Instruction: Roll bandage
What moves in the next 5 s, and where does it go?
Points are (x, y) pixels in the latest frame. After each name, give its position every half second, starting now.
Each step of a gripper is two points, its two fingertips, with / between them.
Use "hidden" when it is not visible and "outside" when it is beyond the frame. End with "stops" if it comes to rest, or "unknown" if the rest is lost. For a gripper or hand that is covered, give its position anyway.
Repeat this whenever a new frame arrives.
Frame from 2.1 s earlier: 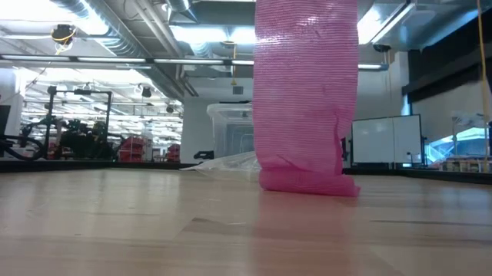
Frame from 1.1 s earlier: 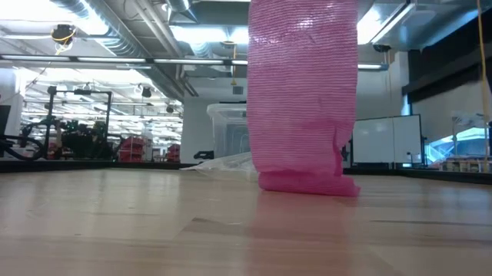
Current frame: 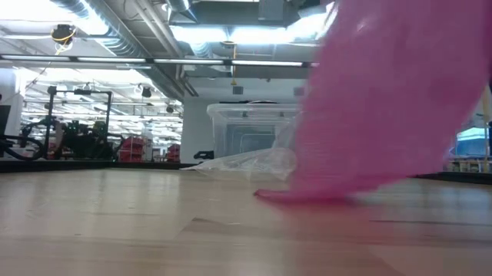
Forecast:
pink bandage: (388, 100) (450, 188) hidden hidden (460, 21) hidden (400, 27) (415, 35) (419, 35) (417, 47) (416, 62)
robot's left gripper: outside outside outside outside outside outside outside (402, 22)/(405, 19) (405, 14)/(409, 11) stops
robot's right gripper: outside outside outside outside outside outside (329, 40)/(330, 45) (331, 38)/(331, 60) (350, 30)/(347, 63) outside/(360, 28) outside/(372, 11)

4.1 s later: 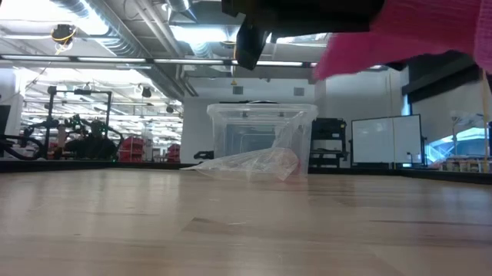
pink bandage: (419, 34) (417, 50) (415, 65) (415, 118) (417, 113) (419, 110) (421, 110) (422, 94) (420, 61) (418, 64) (413, 100)
robot's left gripper: (405, 16)/(408, 13) (403, 19)/(406, 16) (405, 18)/(409, 15) (404, 22)/(407, 19) (408, 10)/(411, 6) (409, 6)/(412, 2) (407, 9)/(410, 6) (409, 6)/(412, 3) (411, 1)/outside stops
robot's right gripper: (346, 28)/(348, 62) outside/(357, 17) outside/(396, 14) outside outside outside outside outside outside (362, 52)/(364, 50) (381, 39)/(380, 43)

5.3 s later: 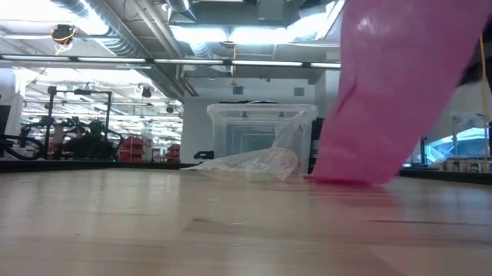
pink bandage: (396, 86) (389, 87) (384, 88) (386, 90) (391, 94) (399, 97) (407, 101) (415, 99) (445, 107) hidden hidden
robot's right gripper: outside outside (467, 12)/(432, 33) (410, 30)/(395, 36) outside outside outside/(421, 2) outside outside outside outside

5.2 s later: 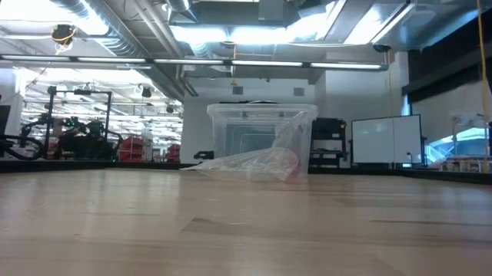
pink bandage: hidden (487, 4) (471, 17) (475, 28) (484, 32) (467, 98) (448, 167) (434, 211) hidden hidden hidden

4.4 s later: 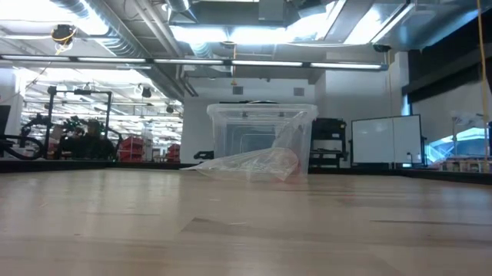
pink bandage: hidden hidden hidden (413, 92) (411, 93) (411, 94) (411, 95) (411, 101) (422, 94) (435, 89) (437, 88)
robot's left gripper: outside outside outside outside (365, 32)/(367, 30) (365, 31)/(367, 29) (367, 30)/(369, 28) (367, 29)/(369, 27) outside outside outside
robot's right gripper: outside outside (348, 21)/(343, 31) (356, 19)/(347, 35) (345, 27)/(340, 41) (341, 19)/(338, 38) (346, 34)/(345, 52) (369, 3)/(361, 30) outside outside outside

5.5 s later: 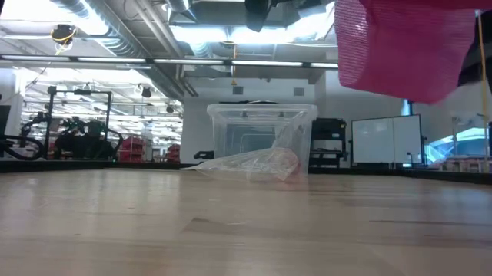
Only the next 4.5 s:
pink bandage: (405, 48) (411, 23) (355, 4) (366, 42) (376, 80) (363, 100) (361, 102) (371, 101) (373, 101) (398, 101)
clear plastic wrapper: (250, 164) (250, 164) (250, 164) (246, 164) (242, 163) stops
robot's right gripper: outside outside outside outside/(324, 1) outside/(364, 7) outside outside outside outside outside

